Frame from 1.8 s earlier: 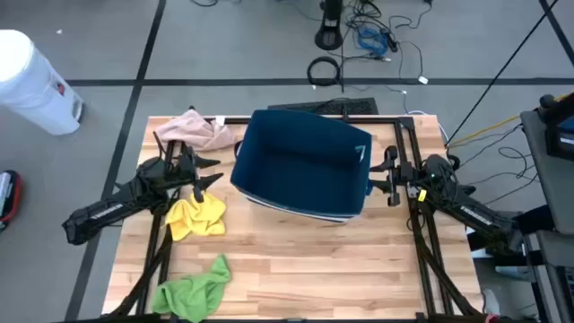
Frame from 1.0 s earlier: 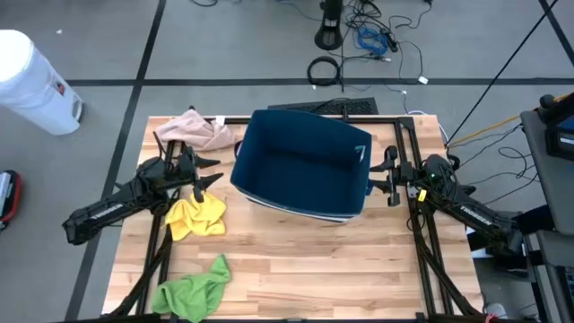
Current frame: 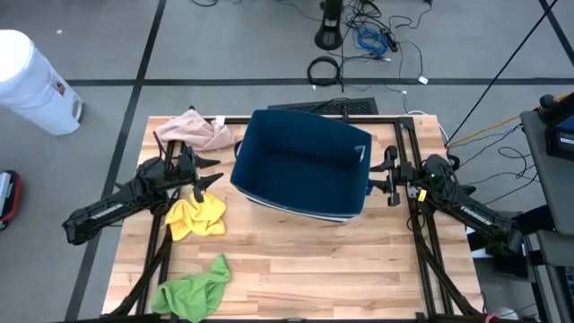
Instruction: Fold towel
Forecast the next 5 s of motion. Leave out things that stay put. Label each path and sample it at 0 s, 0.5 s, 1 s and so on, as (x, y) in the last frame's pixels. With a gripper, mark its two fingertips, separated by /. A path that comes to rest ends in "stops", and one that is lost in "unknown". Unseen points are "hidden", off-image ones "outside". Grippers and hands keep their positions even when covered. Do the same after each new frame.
robot's left gripper: (222, 163)/(224, 175) (222, 163)/(224, 175) (222, 163)/(224, 175) (221, 159)/(224, 171) (216, 152)/(219, 164) (154, 136)/(153, 153) (148, 112)/(147, 132) (217, 148)/(219, 162) (240, 137)/(239, 154) (232, 139)/(231, 155) (251, 151)/(251, 166)

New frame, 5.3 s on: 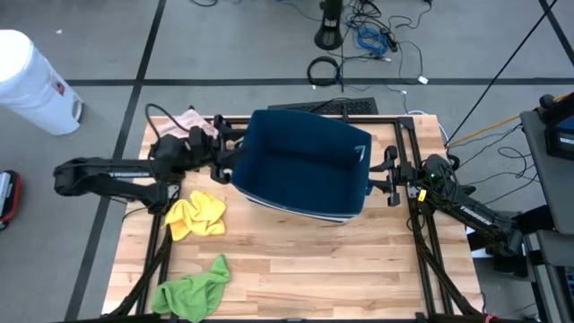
navy fabric basket: (302, 165) (302, 165) (302, 165) (302, 165) (302, 165) (302, 165) (304, 165) (307, 161) (308, 157) (309, 150) (309, 147)
robot's left gripper: (249, 131)/(249, 147) (216, 122)/(216, 141) (231, 127)/(232, 144) (244, 154)/(242, 170) (242, 169)/(236, 184) (237, 194)/(232, 208) (243, 216)/(239, 230) (249, 223)/(245, 237) (252, 219)/(249, 233) (257, 212)/(256, 225) (256, 206)/(255, 220)
robot's right gripper: (364, 179)/(363, 170) (369, 175)/(369, 165) (413, 175)/(413, 163) (425, 171)/(422, 157) (385, 149)/(378, 137) (340, 177)/(331, 169) (336, 236)/(325, 229) (341, 271)/(330, 266) (329, 255)/(322, 247) (326, 240)/(320, 232) (324, 233)/(319, 225)

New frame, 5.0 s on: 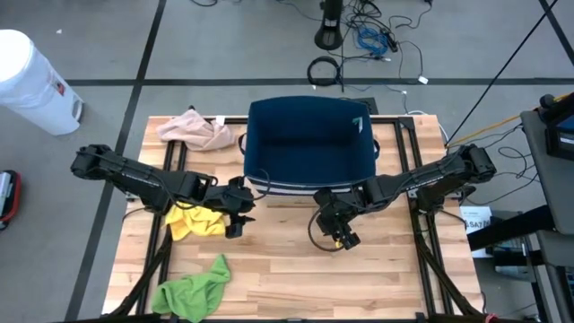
yellow towel: (196, 216) (196, 216) (196, 216) (196, 215) (196, 214) (196, 214) (231, 222) (247, 227) stops
robot's left gripper: (256, 206)/(255, 220) (240, 207)/(240, 220) (220, 224)/(221, 237) (217, 223)/(219, 235) (222, 218)/(223, 224) (228, 222)/(228, 222) (259, 224)/(259, 224) (267, 222)/(267, 222) (268, 223)/(268, 223) (268, 226)/(268, 226) (265, 231)/(265, 231)
robot's right gripper: (324, 233)/(319, 225) (320, 246)/(314, 238) (322, 253)/(315, 245) (322, 253)/(316, 244) (322, 253)/(316, 244) (322, 254)/(316, 245) (314, 256)/(308, 247) (300, 250)/(296, 241) (285, 244)/(283, 235) (282, 236)/(281, 227) (280, 240)/(279, 231)

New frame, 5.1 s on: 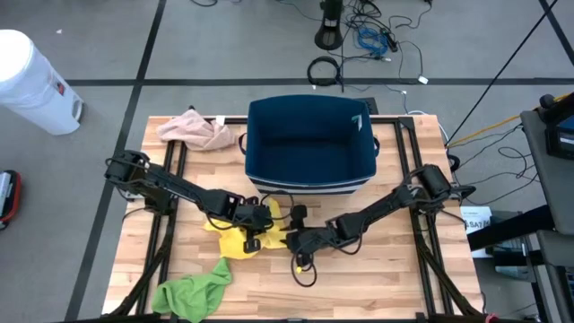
yellow towel: (248, 231) (249, 231) (250, 232) (251, 232) (254, 231) (257, 230) (261, 231) stops
robot's left gripper: (265, 232)/(265, 232) (266, 235)/(266, 235) (267, 237)/(267, 237) (267, 236)/(267, 236) (267, 236)/(267, 236) (270, 234)/(270, 239) (272, 234)/(271, 245) (268, 250)/(267, 261) (265, 265)/(262, 276) (266, 268)/(263, 280) (270, 260)/(268, 268)
robot's right gripper: (280, 238)/(280, 229) (282, 229)/(282, 220) (284, 229)/(284, 221) (282, 232)/(282, 227) (281, 229)/(281, 227) (287, 220)/(287, 220) (305, 212)/(305, 212) stops

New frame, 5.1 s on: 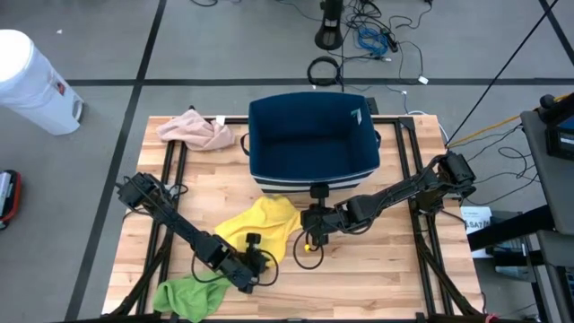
yellow towel: (263, 232) (270, 238) (288, 257) (299, 263) (297, 249) (297, 252) (297, 255) stops
robot's left gripper: (269, 260)/(269, 266) (269, 266)/(269, 266) (248, 273)/(248, 274) (272, 236)/(272, 236) (273, 222)/(273, 222) (268, 226)/(268, 226) (265, 245)/(265, 245) (266, 255)/(266, 255) (267, 263)/(267, 263) (267, 265)/(267, 266) (271, 270)/(270, 271)
robot's right gripper: (303, 211)/(303, 211) (307, 226)/(307, 226) (336, 261)/(336, 261) (324, 226)/(324, 226) (323, 210)/(323, 210) (330, 215)/(330, 215) (330, 239)/(330, 239) (335, 260)/(335, 260) (336, 267)/(336, 267) (338, 274)/(336, 272) (337, 272)/(332, 267)

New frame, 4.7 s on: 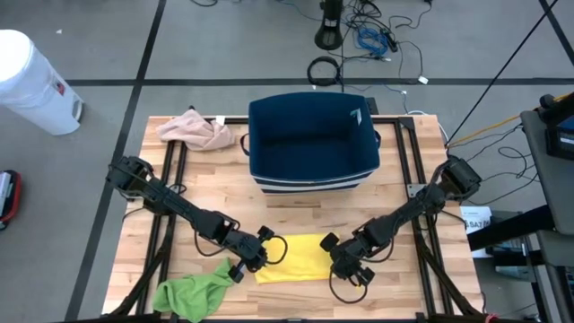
robot's left gripper: (268, 266)/(268, 266) (270, 275)/(270, 276) (266, 276)/(265, 276) (264, 278)/(263, 280) (264, 280)/(256, 288) (263, 276)/(256, 286) (266, 269)/(259, 279) (263, 272)/(257, 281) (266, 271)/(260, 281) (285, 254)/(280, 264) (293, 240)/(288, 250)
robot's right gripper: (337, 273)/(334, 269) (337, 270)/(332, 265) (336, 268)/(331, 263) (334, 265)/(330, 260) (333, 264)/(329, 259) (338, 262)/(334, 257) (341, 263)/(336, 255) (339, 267)/(333, 259) (336, 265)/(331, 257) (335, 262)/(332, 258) (333, 260)/(333, 260)

